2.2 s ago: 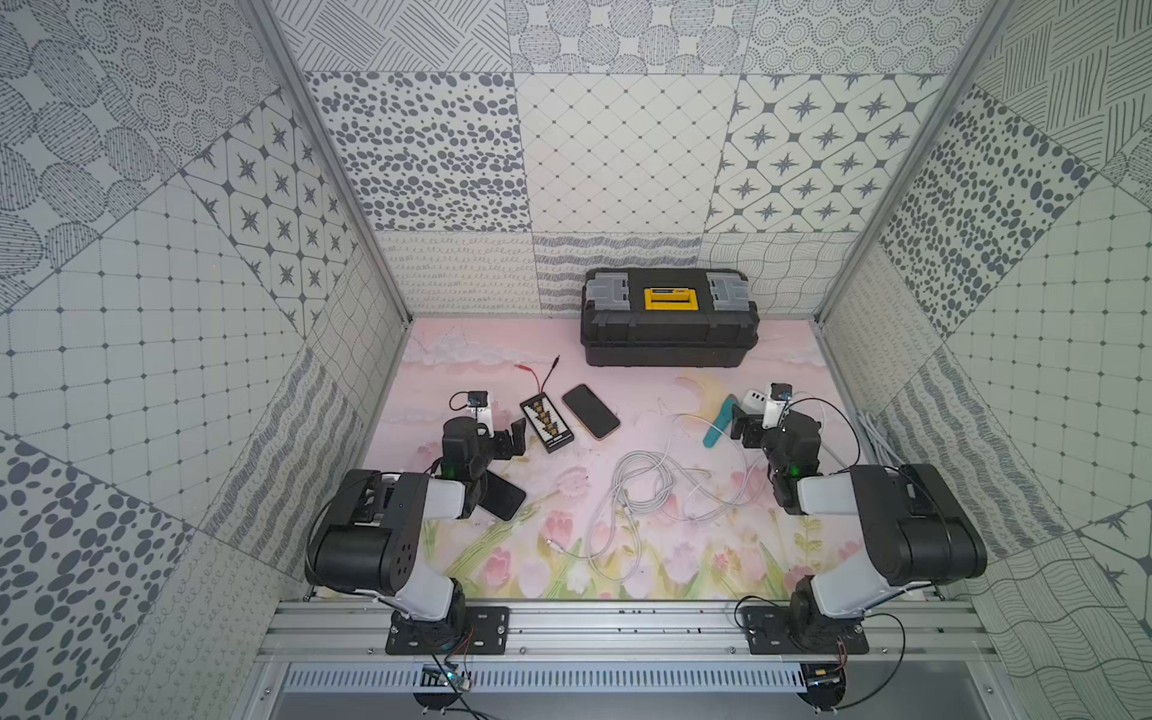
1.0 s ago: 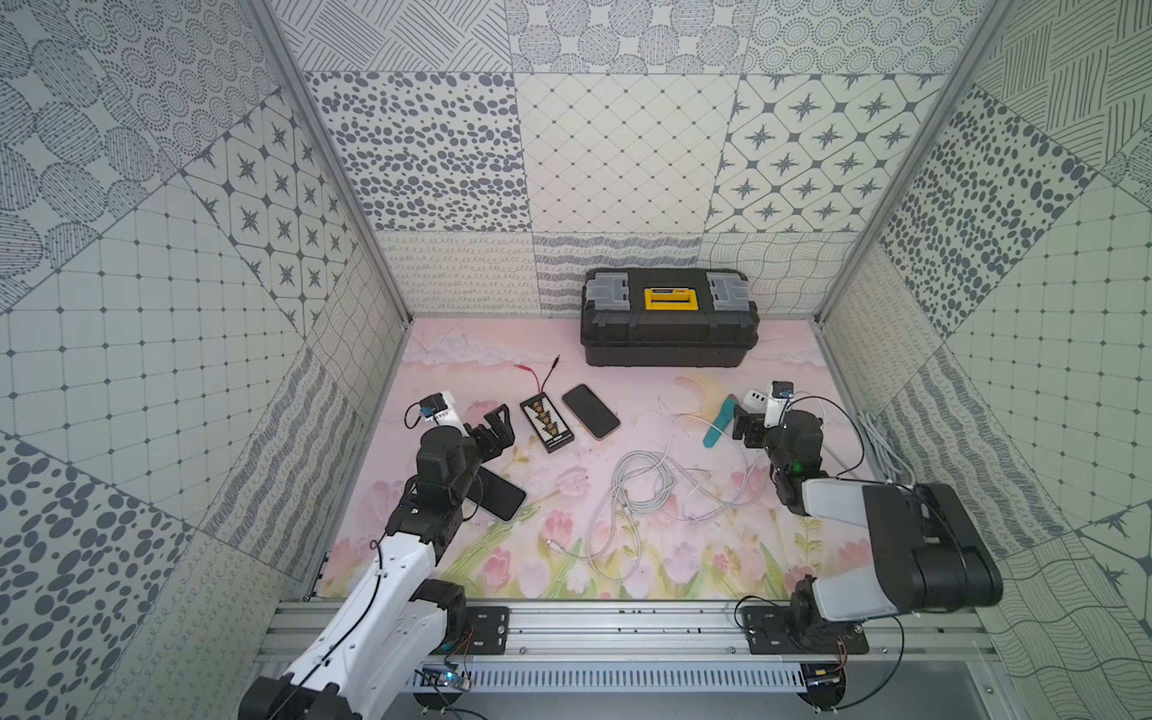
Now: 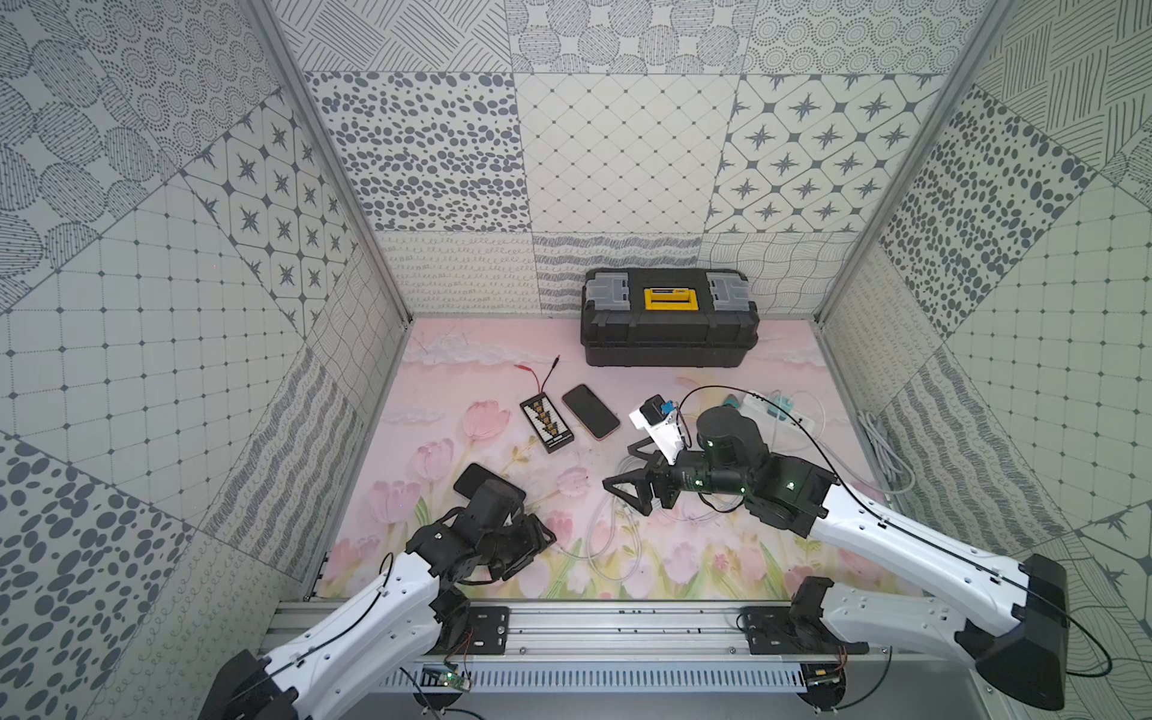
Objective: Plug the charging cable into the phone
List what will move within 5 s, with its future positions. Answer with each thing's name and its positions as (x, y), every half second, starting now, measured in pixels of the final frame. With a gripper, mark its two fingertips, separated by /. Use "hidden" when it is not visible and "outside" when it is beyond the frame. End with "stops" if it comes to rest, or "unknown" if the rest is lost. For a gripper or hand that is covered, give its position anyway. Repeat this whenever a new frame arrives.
left gripper: (554, 536)/(536, 553) (567, 536)/(551, 547) (563, 535)/(554, 544) (562, 535)/(554, 542) (560, 535)/(554, 541) (558, 535)/(554, 540) (568, 509)/(566, 513) (579, 502)/(577, 505) (586, 500)/(584, 504) stops
right gripper: (603, 482)/(630, 448) (605, 482)/(632, 448) (601, 484)/(628, 452) (599, 488)/(626, 457) (598, 493)/(623, 461) (596, 497)/(621, 466) (594, 521)/(608, 492) (586, 531)/(591, 508) (581, 531)/(583, 515) (581, 526)/(583, 517) (583, 522)/(583, 518)

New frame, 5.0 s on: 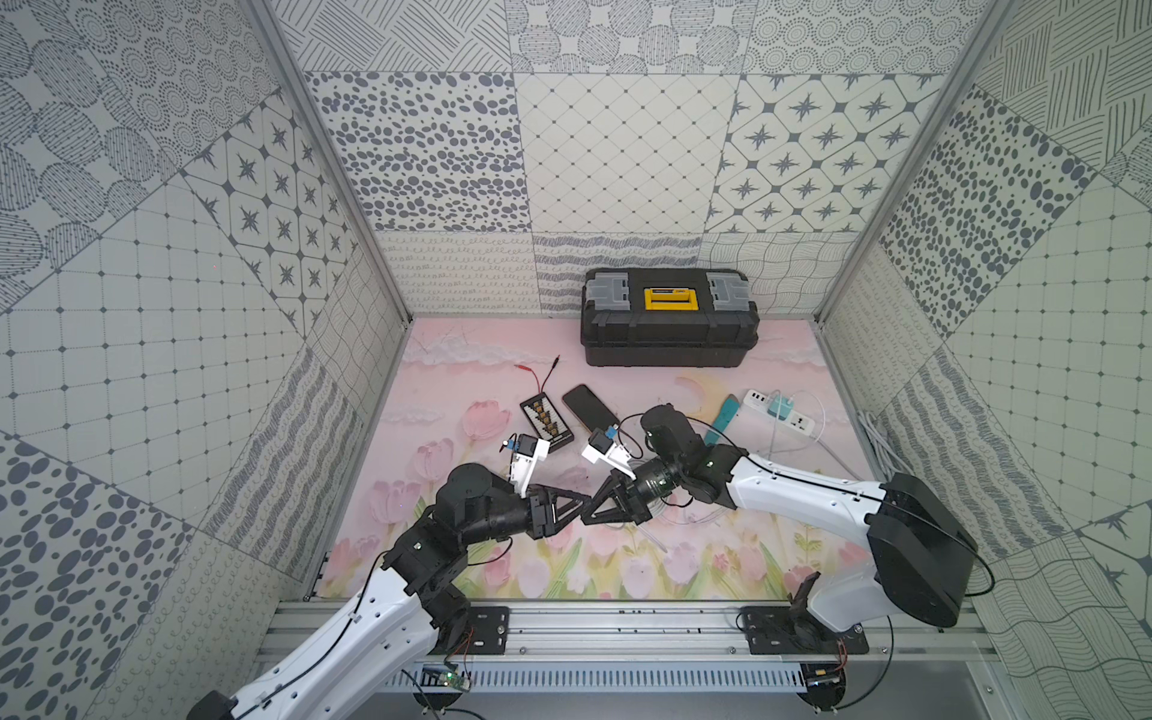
black smartphone: hidden hidden (490, 491) (491, 491) (494, 490) (495, 490) (509, 481) (527, 474) stops
left gripper: (592, 497)/(583, 509) (553, 493)/(522, 529) (519, 482)/(471, 543) (515, 469)/(469, 520) (515, 465)/(474, 508) (512, 466)/(476, 505) (524, 460)/(492, 494) (539, 456)/(510, 486) stops
right gripper: (583, 522)/(583, 518) (591, 501)/(592, 497) (598, 484)/(599, 481) (596, 489)/(598, 485) (594, 494)/(596, 490) (594, 496)/(596, 493) (586, 514)/(587, 510) (573, 529)/(574, 525) (562, 525)/(564, 521) stops

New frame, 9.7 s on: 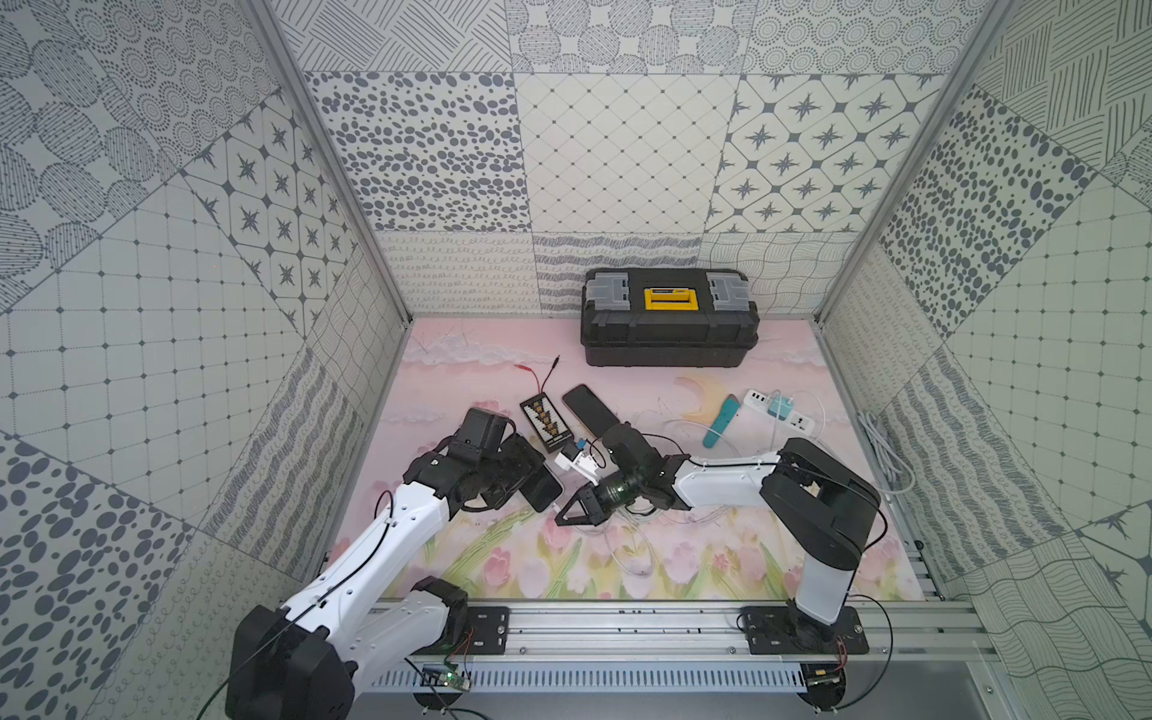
black smartphone: (531, 479) (533, 480) (535, 481) (537, 482) (538, 481) (540, 481) (543, 492) (532, 502) stops
left gripper: (544, 461)/(515, 490) (545, 462)/(517, 491) (547, 463)/(519, 492) (549, 464)/(521, 493) (550, 463)/(522, 492) (551, 463)/(524, 492) (554, 473)/(527, 501) (546, 480)/(512, 513) (545, 475)/(495, 521) (544, 468)/(492, 518) (546, 483)/(501, 531)
right gripper: (554, 524)/(556, 520) (556, 524)/(557, 520) (557, 525)/(559, 521) (559, 525)/(560, 521) (560, 524)/(562, 520) (561, 522)/(563, 519) (576, 508)/(562, 492) (575, 482)/(583, 464) (578, 476)/(594, 458) (604, 481)/(619, 464) (628, 526)/(623, 506)

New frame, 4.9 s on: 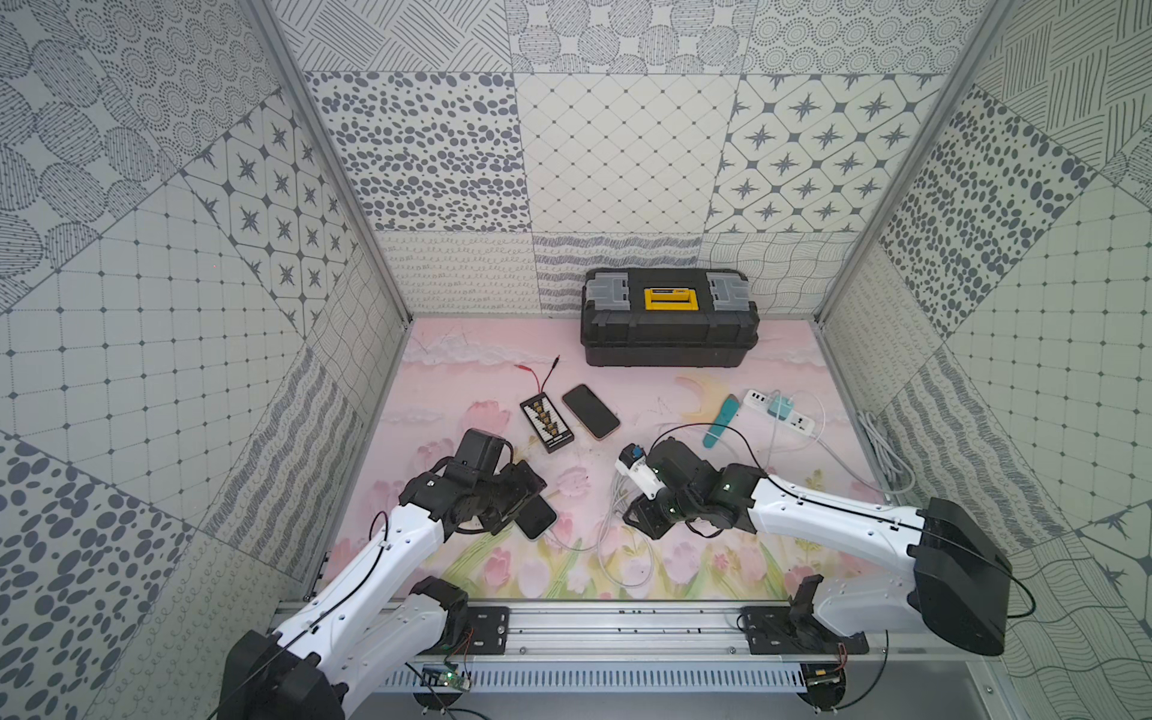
left gripper: (545, 482)/(500, 531) (548, 485)/(502, 533) (554, 486)/(511, 527) (574, 476)/(546, 497) (597, 474)/(581, 490) (603, 477)/(588, 492) (606, 481)/(593, 494) (608, 484)/(598, 495) stops
right gripper: (628, 524)/(625, 506) (628, 536)/(618, 508) (630, 542)/(614, 509) (635, 527)/(624, 510) (626, 520)/(621, 511) (625, 517)/(620, 510) (625, 517)/(619, 509) (625, 517)/(619, 509) (625, 517)/(619, 509) (622, 506)/(631, 488) (617, 501)/(630, 481)

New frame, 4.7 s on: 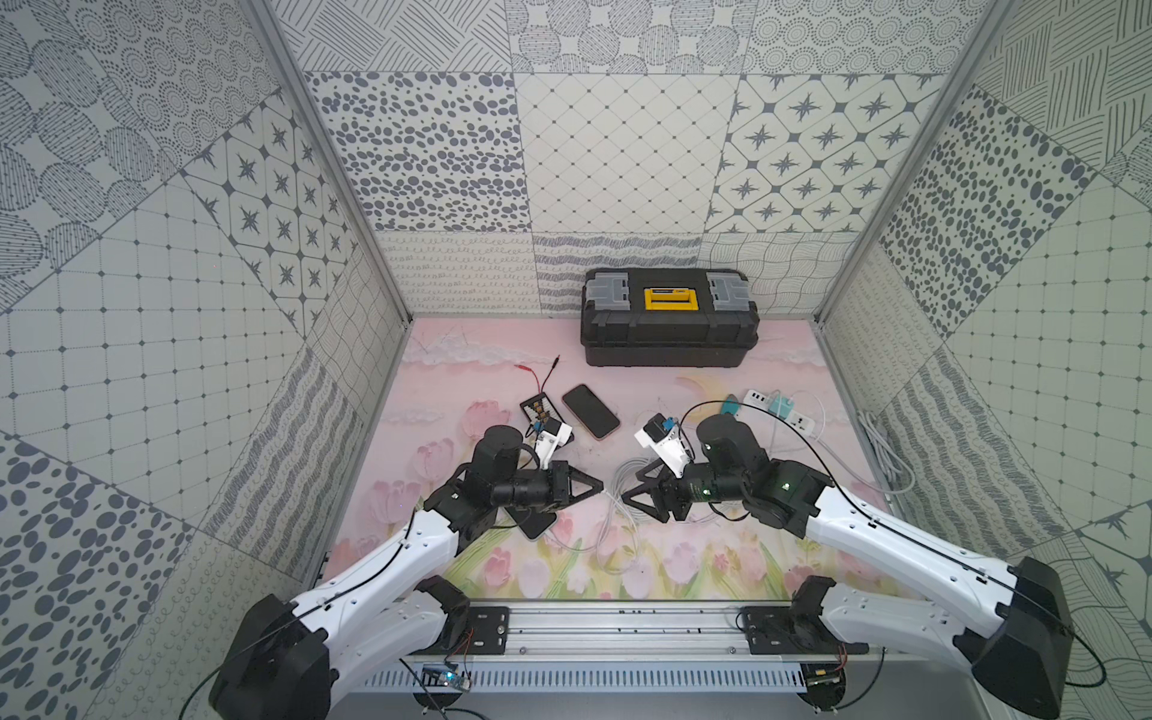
left gripper: (603, 484)/(601, 488) (605, 485)/(603, 490) (607, 486)/(605, 491) (609, 472)/(601, 482) (611, 458)/(597, 472) (614, 428)/(582, 456) (624, 400)/(580, 430) (626, 390)/(577, 422) (623, 395)/(573, 426) (618, 394)/(575, 424) (612, 394)/(576, 419)
right gripper: (621, 499)/(639, 473) (615, 502)/(625, 486) (608, 506)/(610, 499) (611, 498)/(613, 492) (614, 489)/(616, 485) (627, 484)/(629, 480) (637, 483)/(639, 479) stops

